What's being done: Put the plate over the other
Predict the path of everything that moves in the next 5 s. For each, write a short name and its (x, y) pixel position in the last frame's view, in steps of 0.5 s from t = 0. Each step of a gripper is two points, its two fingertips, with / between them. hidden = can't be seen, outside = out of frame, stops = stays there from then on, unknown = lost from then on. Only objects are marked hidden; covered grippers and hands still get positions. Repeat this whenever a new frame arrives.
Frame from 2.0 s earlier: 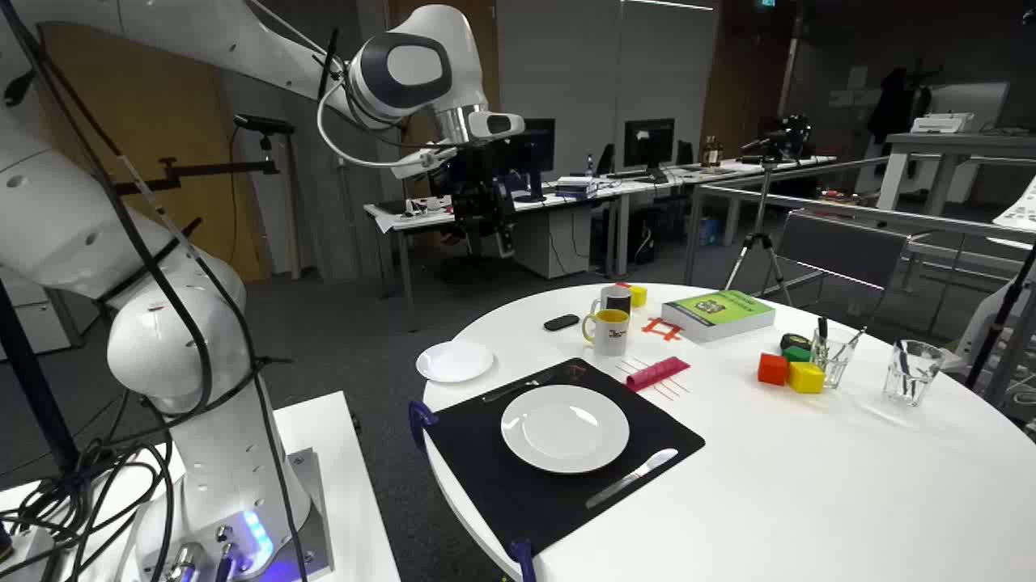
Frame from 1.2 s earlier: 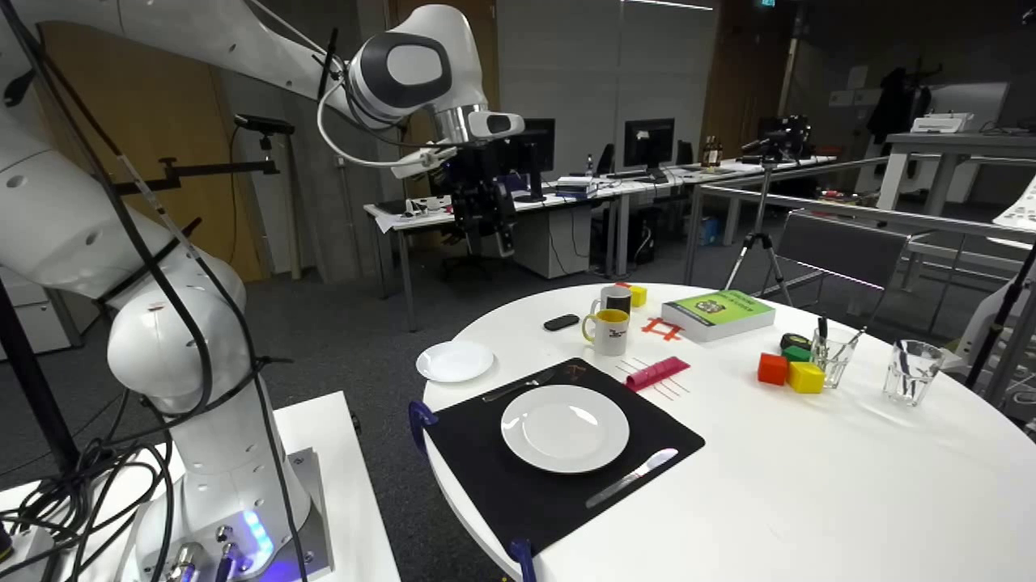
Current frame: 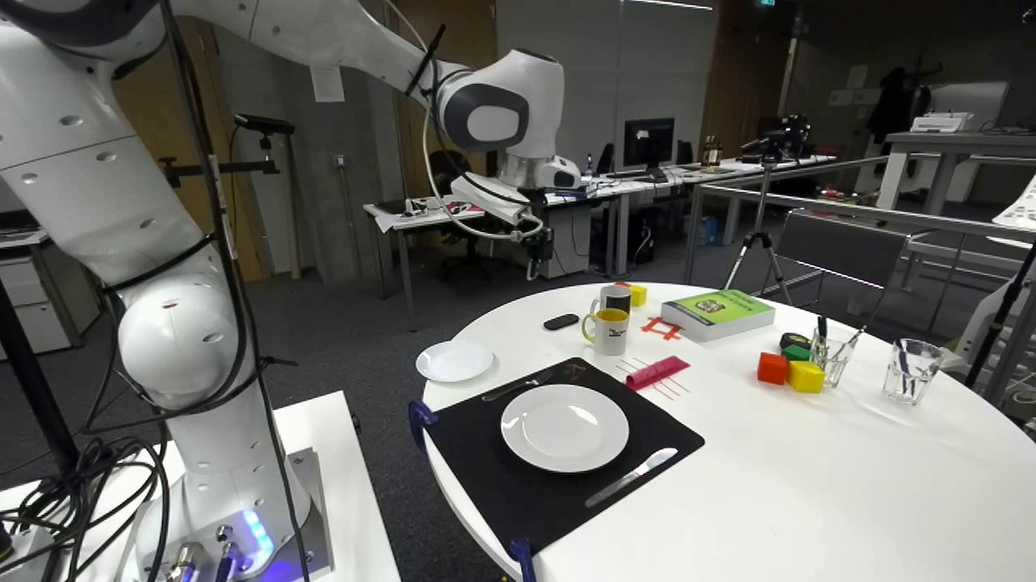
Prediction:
gripper: (532, 278)/(498, 258) (544, 300)/(509, 280) (540, 311)/(506, 292) (541, 311)/(506, 292) (537, 315)/(505, 297) (529, 328)/(498, 311) (517, 337)/(488, 319) (517, 339)/(489, 319) (510, 353)/(481, 335) (505, 360)/(476, 343) (502, 358)/(474, 341)

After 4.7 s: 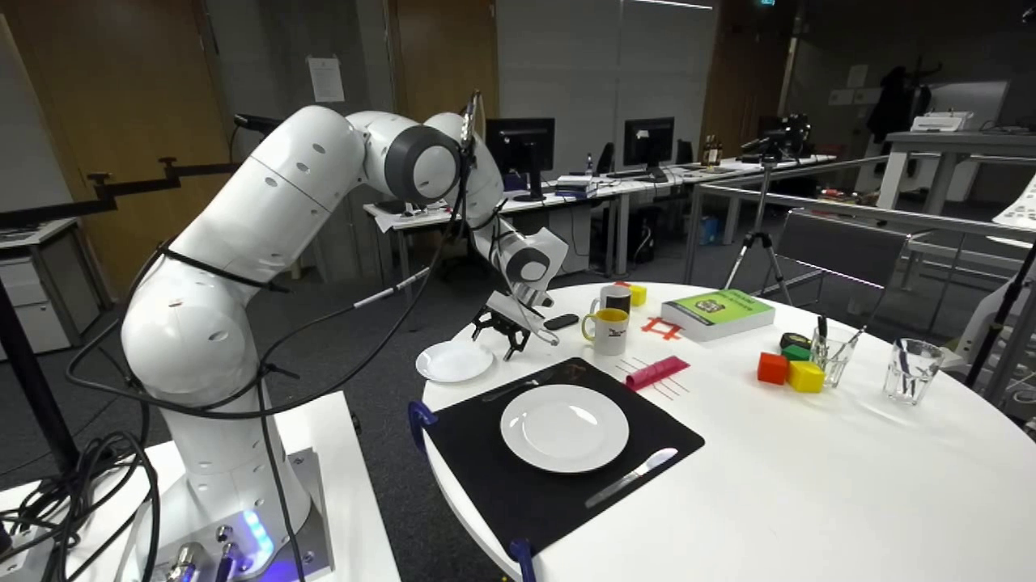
small white plate: (455, 360) (455, 360) (455, 360) (450, 357) (444, 352) (453, 346) (471, 329) (484, 317) (493, 323) (496, 334) (498, 338)
gripper: (505, 358)/(476, 342) (499, 357)/(471, 339) (493, 358)/(467, 340) (485, 357)/(472, 348) (477, 353)/(476, 352) (484, 347)/(483, 346) (503, 327)/(502, 326) (515, 313)/(514, 313) (523, 325)/(522, 324) (525, 339)/(524, 338) (523, 347)/(522, 345)

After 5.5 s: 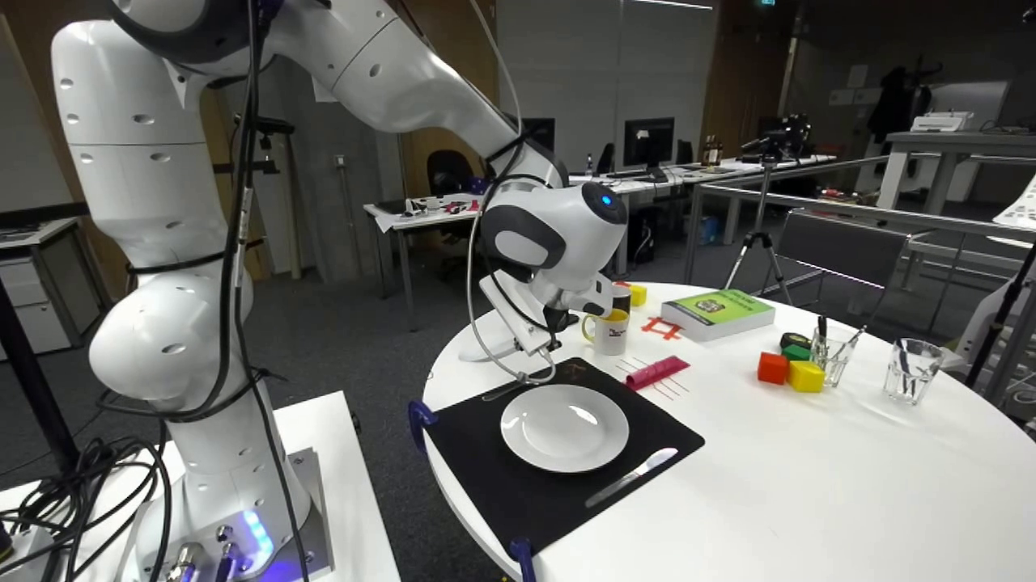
small white plate: (499, 341) (520, 356) (541, 371) (547, 393) (550, 406) (549, 413) (550, 419) (552, 423) (555, 425) stops
gripper: (521, 349)/(520, 348) (526, 360)/(525, 358) (560, 385)/(560, 383) (572, 409)/(572, 407) (576, 419)/(575, 417) (571, 421)/(571, 419) (571, 432)/(571, 430) (571, 435)/(570, 433) (571, 442)/(570, 440) (574, 451)/(574, 449) (576, 449)/(576, 447)

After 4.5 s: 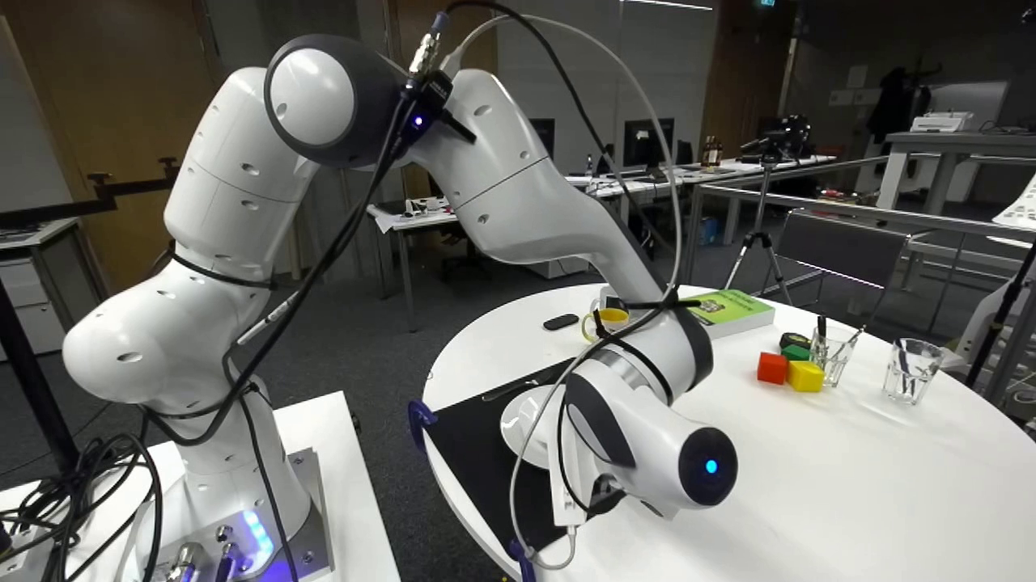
gripper: (574, 451)/(574, 449) (576, 450)/(576, 448) (571, 449)/(570, 447) (567, 451)/(566, 449) (567, 452)/(567, 450) (570, 451)/(570, 450) (571, 453)/(571, 451) (573, 456)/(573, 453) (576, 461)/(572, 436) (588, 461)/(578, 410) (594, 422)/(579, 371)

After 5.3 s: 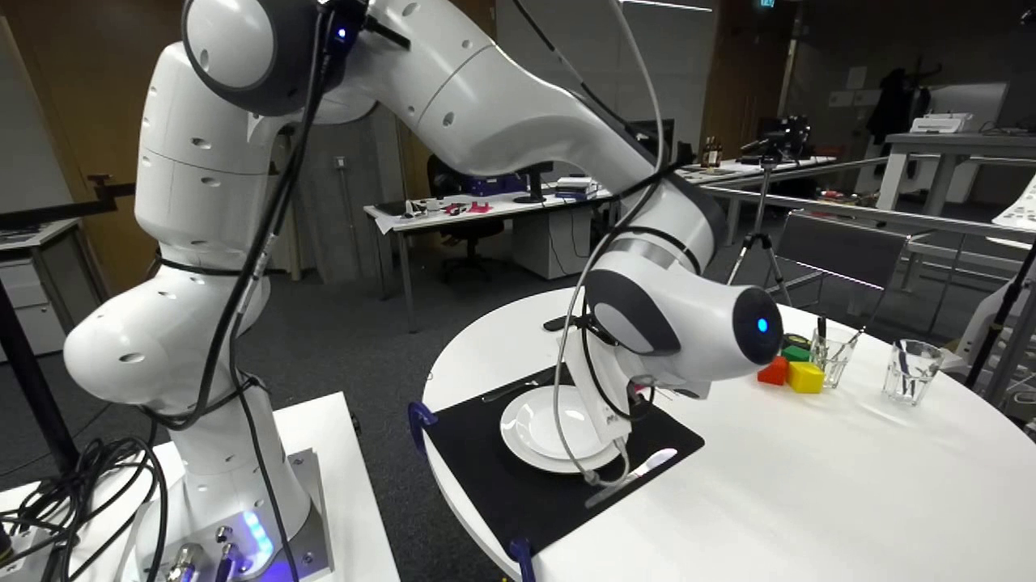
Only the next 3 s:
gripper: (594, 394)/(573, 344) (594, 363)/(560, 318) (604, 341)/(562, 307) (604, 337)/(559, 311) (594, 330)/(551, 309) (582, 329)/(547, 307) (581, 331)/(550, 307)

